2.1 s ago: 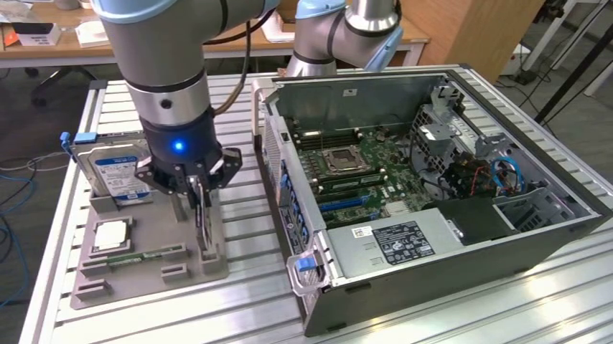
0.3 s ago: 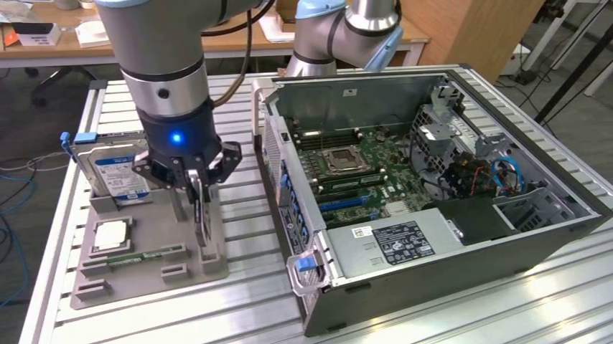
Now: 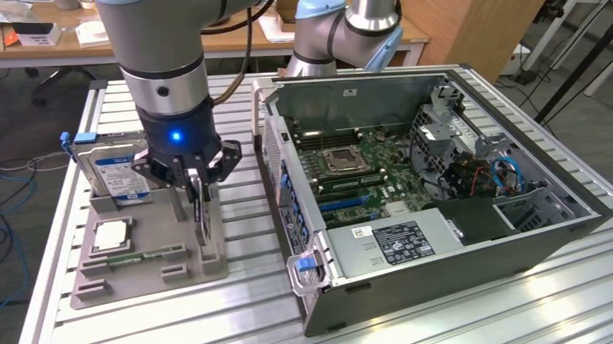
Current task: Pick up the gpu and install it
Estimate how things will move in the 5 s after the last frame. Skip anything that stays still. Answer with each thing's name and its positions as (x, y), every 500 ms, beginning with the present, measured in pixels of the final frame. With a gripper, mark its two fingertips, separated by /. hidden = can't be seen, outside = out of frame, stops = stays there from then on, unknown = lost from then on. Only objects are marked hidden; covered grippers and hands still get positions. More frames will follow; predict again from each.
graphics card: (199, 206) (199, 204) (198, 202) (198, 200) (198, 199) (198, 198) (198, 197) (197, 196) (196, 193) (195, 189) (194, 186)
gripper: (206, 198)/(195, 200) (206, 197)/(194, 198) (206, 195)/(194, 196) (205, 192)/(193, 194) (205, 192)/(193, 194) (205, 192)/(193, 194) (205, 192)/(193, 194) (205, 190)/(192, 191) (204, 187)/(192, 188) (203, 183)/(190, 184) (202, 179)/(189, 180)

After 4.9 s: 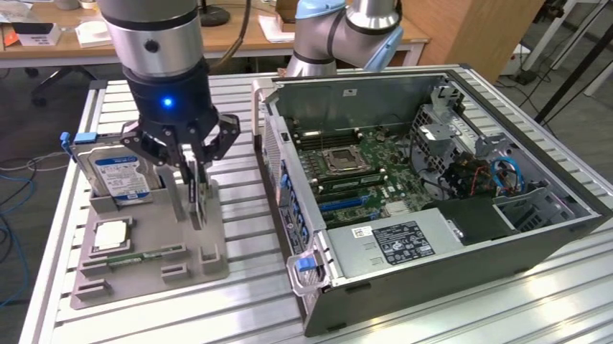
graphics card: (194, 186) (194, 183) (193, 179) (192, 175) (191, 170) (190, 165) (189, 161) (188, 156) (187, 152) (187, 148) (186, 145)
gripper: (202, 180)/(190, 181) (201, 176)/(188, 177) (200, 172)/(187, 174) (199, 168)/(186, 169) (198, 164)/(185, 165) (197, 159)/(183, 160) (196, 154)/(182, 156) (194, 150)/(180, 151) (193, 145)/(179, 146) (192, 140)/(177, 141) (190, 135)/(176, 136)

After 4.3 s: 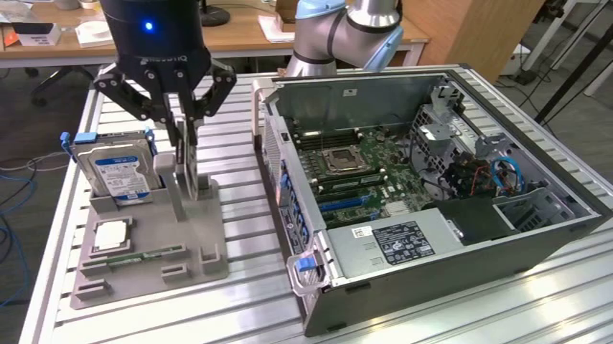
graphics card: (187, 149) (186, 146) (186, 143) (185, 140) (190, 139) (196, 138) (202, 137) (208, 136) (213, 135) (217, 134) (221, 134)
gripper: (192, 142)/(178, 143) (191, 137)/(176, 138) (190, 134)/(175, 135) (190, 134)/(175, 135) (194, 134)/(180, 135) (201, 133)/(187, 134) (209, 132)/(194, 133) (215, 132)/(201, 132) (220, 131)/(206, 132) (225, 131)/(211, 131) (227, 129)/(213, 130)

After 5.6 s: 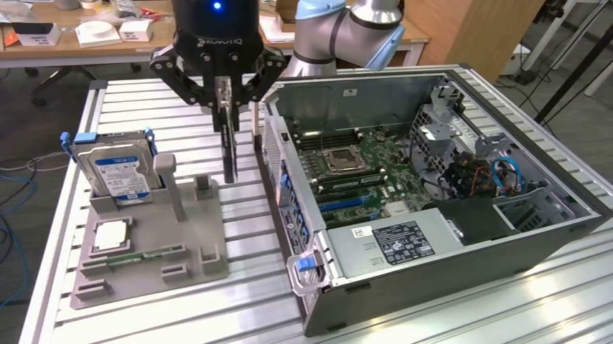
graphics card: (227, 133) (233, 132) (240, 131) (246, 129) (254, 128) (262, 127) (270, 126) (278, 125) (287, 124) (296, 122) (305, 121)
gripper: (234, 128)/(220, 129) (241, 128)/(227, 128) (248, 127)/(234, 128) (253, 126)/(240, 127) (258, 124)/(245, 125) (267, 123)/(253, 124) (275, 122)/(262, 123) (283, 122)/(270, 122) (291, 121)/(278, 121) (301, 120)/(289, 120) (311, 119)/(298, 119)

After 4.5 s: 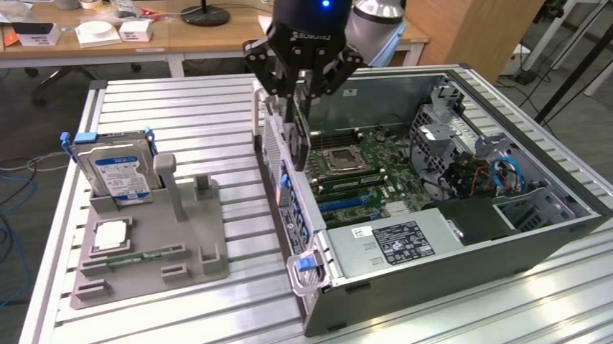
graphics card: (296, 122) (305, 121) (314, 120) (323, 119) (331, 118) (341, 116) (350, 115) (357, 115) (364, 114) (370, 113) (377, 112)
gripper: (301, 120)/(289, 120) (311, 119)/(298, 119) (319, 118)/(307, 118) (327, 117)/(315, 117) (336, 116)/(325, 116) (348, 115)/(336, 115) (356, 114)/(345, 114) (363, 113)/(352, 113) (370, 112)/(359, 112) (376, 112)/(365, 112) (383, 111)/(373, 111)

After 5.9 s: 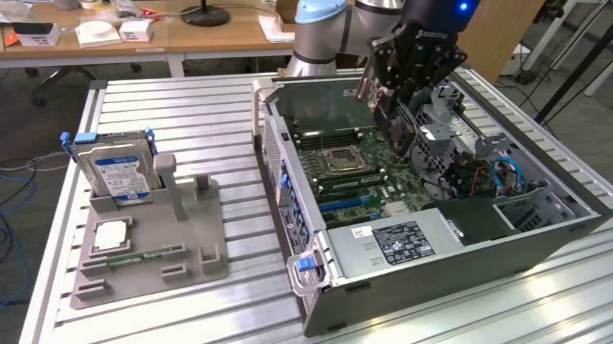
graphics card: (390, 110) (396, 109) (402, 108) (408, 108) stops
gripper: (398, 110)/(387, 109) (405, 109)/(395, 109) (413, 108)/(403, 108) (419, 107)/(409, 107) stops

